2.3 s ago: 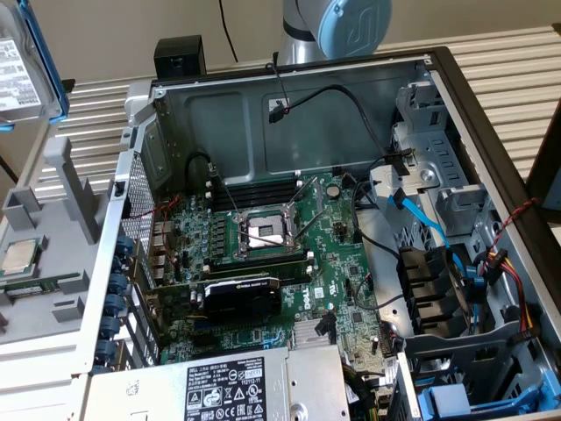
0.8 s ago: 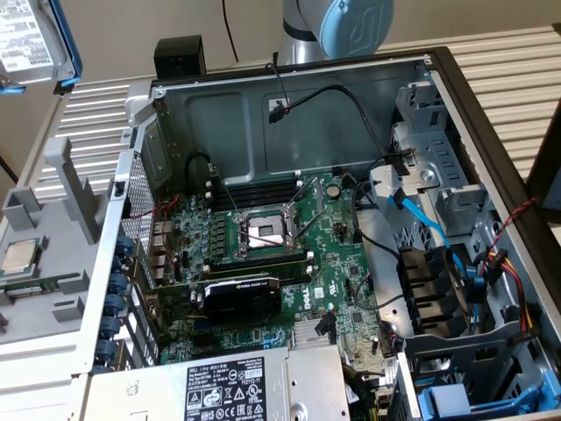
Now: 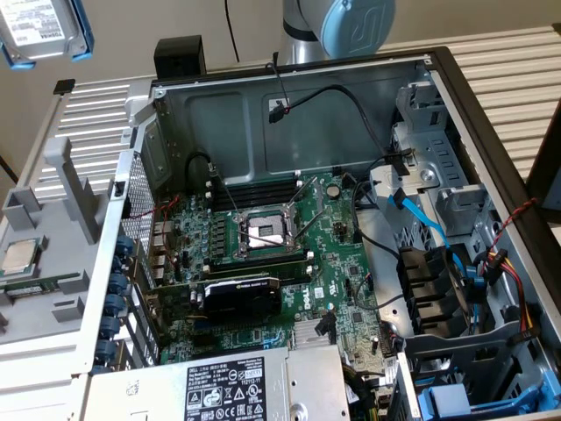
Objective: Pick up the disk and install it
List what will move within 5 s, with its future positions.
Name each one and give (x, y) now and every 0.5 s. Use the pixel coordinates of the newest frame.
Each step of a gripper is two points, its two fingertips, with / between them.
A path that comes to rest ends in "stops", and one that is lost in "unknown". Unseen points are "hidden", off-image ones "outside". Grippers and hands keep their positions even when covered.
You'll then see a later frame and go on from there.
hard disk in blue caddy: (41, 22) (51, 16) (60, 11) (68, 10) (76, 9) (84, 9) (91, 10) (103, 11) (114, 12) (124, 14) (132, 16)

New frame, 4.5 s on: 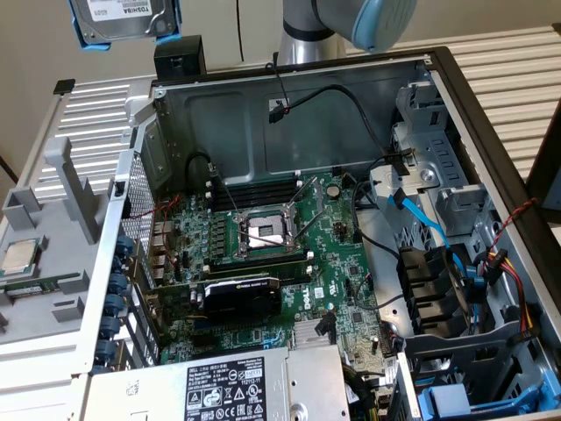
hard disk in blue caddy: (124, 14) (132, 16) (140, 17) (147, 19) (155, 20) (158, 21) (159, 21) (160, 21) stops
multicoloured power cable: (512, 294) (512, 294) (512, 294) (512, 294) (512, 294) (510, 291) (507, 286) stops

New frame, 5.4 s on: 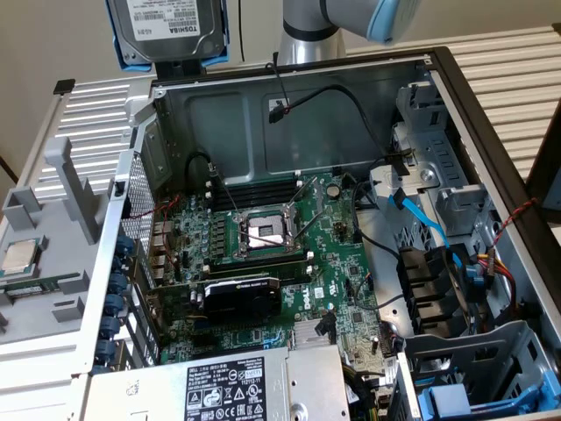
hard disk in blue caddy: (167, 24) (170, 26) (174, 29) (178, 33) (185, 36) (193, 39) (201, 42) (207, 45) (210, 48) (215, 52) (223, 54)

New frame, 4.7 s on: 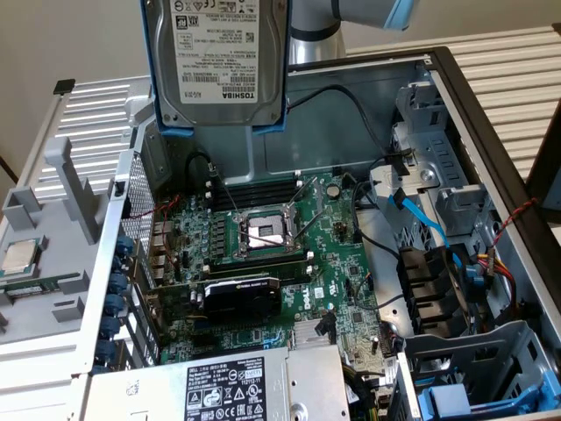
hard disk in blue caddy: (217, 54) (227, 54) (237, 55) (246, 56) (256, 62) (265, 69) (278, 76) (298, 82) (319, 88) (343, 93) (368, 98)
black robot gripper: outside outside outside outside outside (218, 10)/(219, 3) (231, 22)/(231, 9) (251, 33)/(250, 18) (274, 43)/(272, 26) (301, 50)/(296, 33) (328, 57)/(321, 39)

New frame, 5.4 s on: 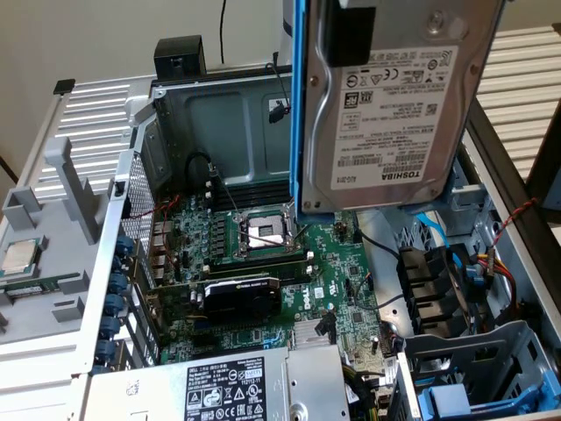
hard disk in blue caddy: (387, 102) (412, 107) (437, 112) (468, 114) (495, 115) (514, 119) (523, 133) (527, 139) (528, 140) stops
black robot gripper: (349, 62)/(341, 44) (377, 70)/(367, 50) (405, 77)/(393, 57) (442, 80)/(427, 60) (487, 79)/(469, 59) (525, 78)/(505, 58) outside outside outside outside outside

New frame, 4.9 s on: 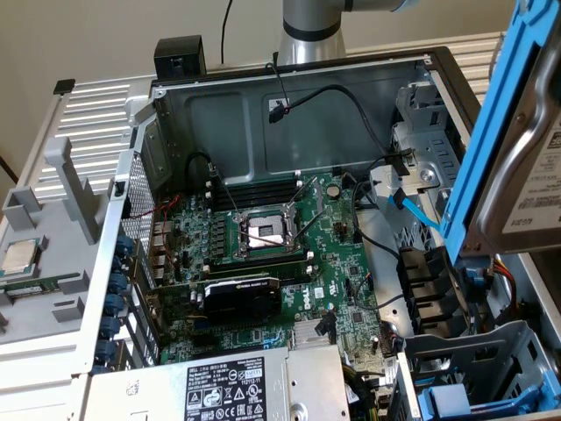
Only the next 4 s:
hard disk in blue caddy: (529, 142) (525, 153) (521, 165) (519, 180) (517, 195) (515, 212) (512, 230) (510, 247) (508, 261)
black robot gripper: outside outside (552, 137)/(530, 113) (548, 160)/(527, 136) (545, 183)/(524, 158) (542, 206)/(522, 180) (540, 229)/(520, 202) (538, 251)/(518, 224) (536, 269)/(516, 242)

